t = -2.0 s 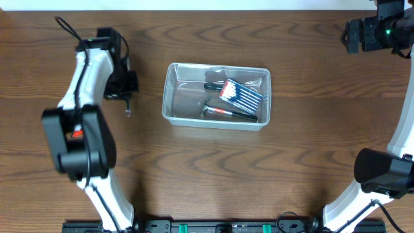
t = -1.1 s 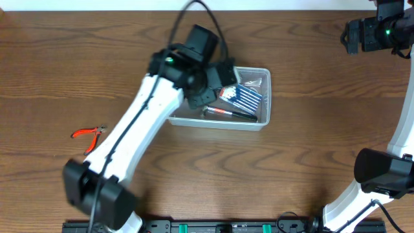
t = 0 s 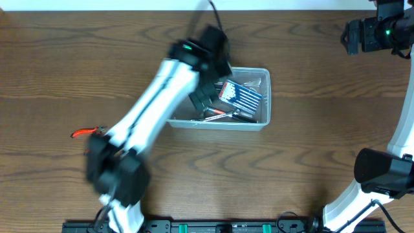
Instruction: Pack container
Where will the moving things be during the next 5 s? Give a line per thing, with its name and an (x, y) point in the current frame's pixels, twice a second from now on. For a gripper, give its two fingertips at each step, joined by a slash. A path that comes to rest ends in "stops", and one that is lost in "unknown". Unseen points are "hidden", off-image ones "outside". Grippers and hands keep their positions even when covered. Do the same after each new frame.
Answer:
red-handled pliers: (90, 137) (90, 137) (90, 137) (90, 137) (90, 137) (90, 137) (90, 137) (91, 137) (91, 135) (91, 126) (91, 115)
robot's left gripper: (182, 66)/(198, 94) (22, 106)/(66, 91) (62, 145)/(70, 113) (82, 151)/(86, 123) (80, 142)/(85, 115) (82, 144)/(88, 117) (87, 138)/(93, 116) (90, 134)/(92, 124) (90, 132)/(92, 127) stops
robot's right gripper: (342, 39)/(381, 33) (343, 39)/(382, 32) (341, 44)/(380, 39) (340, 51)/(378, 46) (339, 54)/(377, 49) (339, 54)/(377, 49) (339, 56)/(377, 51) (338, 60)/(376, 55) stops

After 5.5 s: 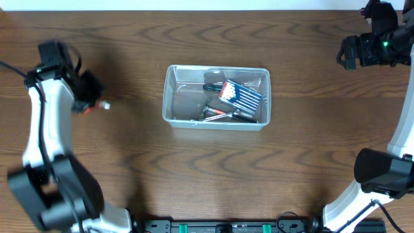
red-handled pliers: (91, 106) hidden (188, 93) (190, 102) stops
robot's left gripper: (98, 90)/(98, 89) (171, 60)/(171, 59) (193, 81)/(194, 81) (196, 96)/(196, 96) (184, 102)/(209, 89) (177, 83)/(208, 85) (96, 68)/(136, 83) (70, 95)/(117, 106) (85, 141)/(129, 148) (85, 166)/(129, 171) (87, 169)/(130, 175)
robot's right gripper: (338, 60)/(376, 55) (338, 60)/(376, 55) (337, 59)/(375, 55) (337, 59)/(374, 55) (337, 60)/(374, 56) (337, 55)/(374, 51) (301, 25)/(334, 7) (309, 55)/(350, 47) (323, 95)/(372, 87) (312, 153)/(353, 147) (311, 158)/(351, 153)

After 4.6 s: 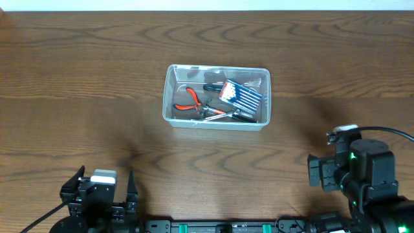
robot's left gripper: (86, 167)/(130, 173) (87, 169)/(130, 175) (87, 169)/(130, 175) (88, 169)/(130, 175) (88, 169)/(130, 175) (88, 169)/(130, 175) (103, 158)/(144, 169) (120, 125)/(157, 135) (105, 133)/(141, 130) stops
robot's right gripper: (311, 158)/(351, 152) (311, 158)/(351, 153) (319, 147)/(363, 144) (298, 130)/(336, 124) (295, 133)/(331, 127) stops

